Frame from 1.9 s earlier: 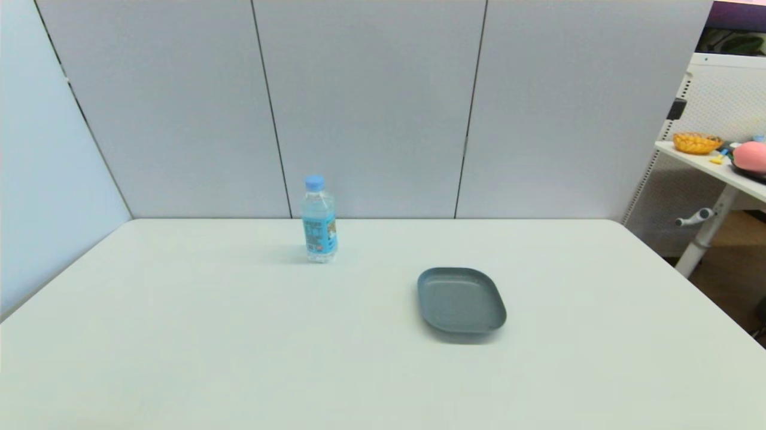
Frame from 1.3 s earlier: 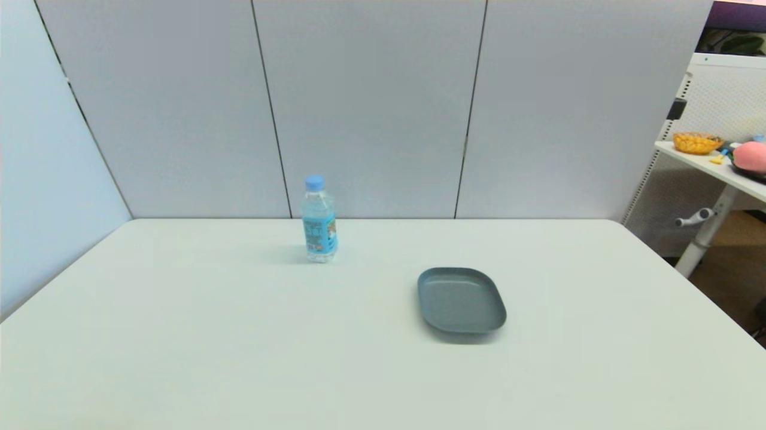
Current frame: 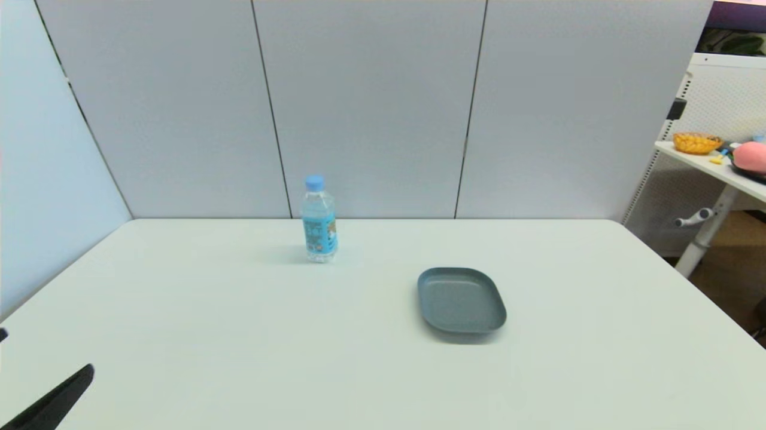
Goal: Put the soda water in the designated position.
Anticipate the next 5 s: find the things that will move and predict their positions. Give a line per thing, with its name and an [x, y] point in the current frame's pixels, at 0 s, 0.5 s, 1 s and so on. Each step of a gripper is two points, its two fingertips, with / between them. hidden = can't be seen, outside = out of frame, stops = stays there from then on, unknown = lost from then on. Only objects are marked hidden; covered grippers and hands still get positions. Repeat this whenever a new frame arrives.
robot's left gripper: outside/[51, 409] [152, 260]/[217, 295] [246, 237]/[297, 263] [276, 220]/[324, 235] [295, 211]/[339, 221] [301, 204]/[345, 214] [303, 199]/[346, 208] [306, 199]/[348, 208] [308, 198]/[351, 207] [319, 201]/[339, 205] [317, 192]/[337, 196]

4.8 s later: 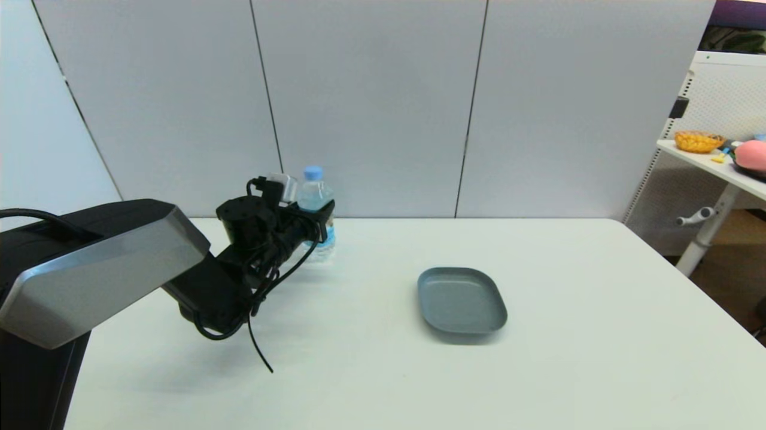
clear bottle with blue cap and label: [317, 214] [326, 211] [358, 227] [422, 262] [473, 292] [491, 313] [493, 324] [490, 324] [485, 322] [480, 324] [476, 326]
robot's left gripper: [318, 197]/[338, 201] [320, 189]/[341, 194] [348, 199]/[372, 208] [417, 230]/[447, 248] [483, 263]/[522, 291] [502, 281]/[540, 310] [502, 294]/[538, 322] [499, 294]/[534, 320] [492, 294]/[525, 319] [486, 298]/[518, 323] [481, 302]/[513, 327]

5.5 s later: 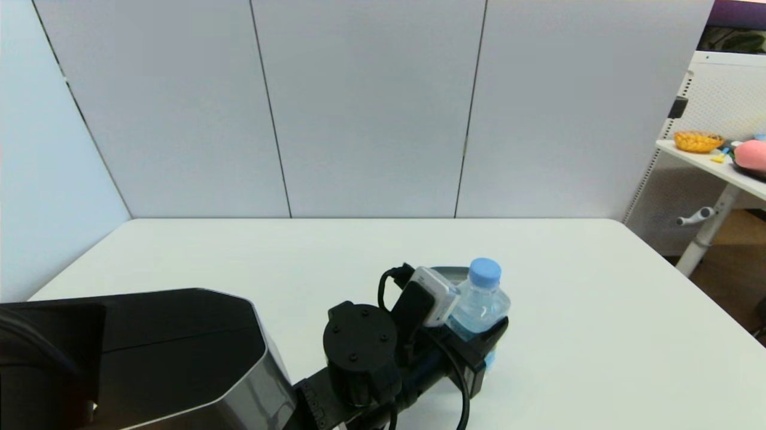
robot's left gripper: [481, 298]/[514, 323] [482, 298]/[515, 323] [483, 299]/[515, 325] [475, 294]/[527, 335] [463, 285]/[532, 346] [358, 300]/[429, 396] [175, 313]/[231, 372] outside/[90, 352] outside/[33, 423] outside outside

